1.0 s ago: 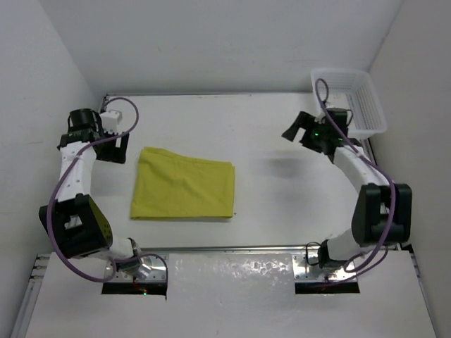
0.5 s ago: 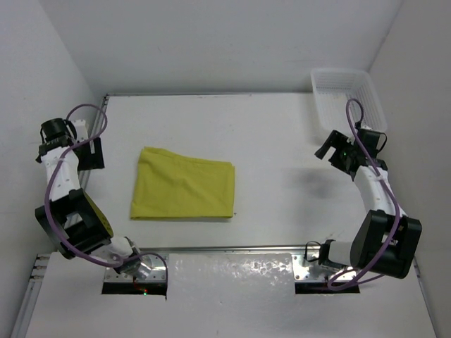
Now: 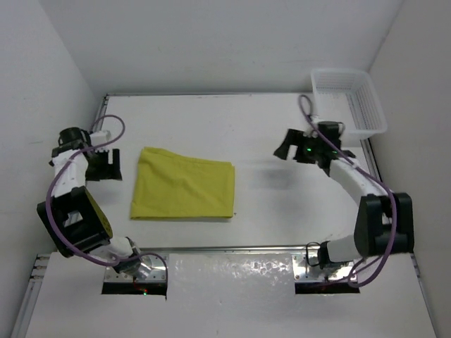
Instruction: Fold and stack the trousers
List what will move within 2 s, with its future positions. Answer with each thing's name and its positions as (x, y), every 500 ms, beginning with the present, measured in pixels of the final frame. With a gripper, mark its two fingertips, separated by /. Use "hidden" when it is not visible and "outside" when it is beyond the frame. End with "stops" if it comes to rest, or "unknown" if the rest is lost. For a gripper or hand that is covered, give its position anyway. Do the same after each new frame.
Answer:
robot's left gripper: (103, 178)/(122, 178) (125, 207)/(142, 210) (137, 207)/(137, 207) (135, 205)/(142, 206) (122, 161)/(133, 162)
robot's right gripper: (275, 152)/(293, 155) (204, 144)/(216, 137) (196, 170)/(196, 170) (200, 161)/(208, 157) (234, 140)/(249, 137)

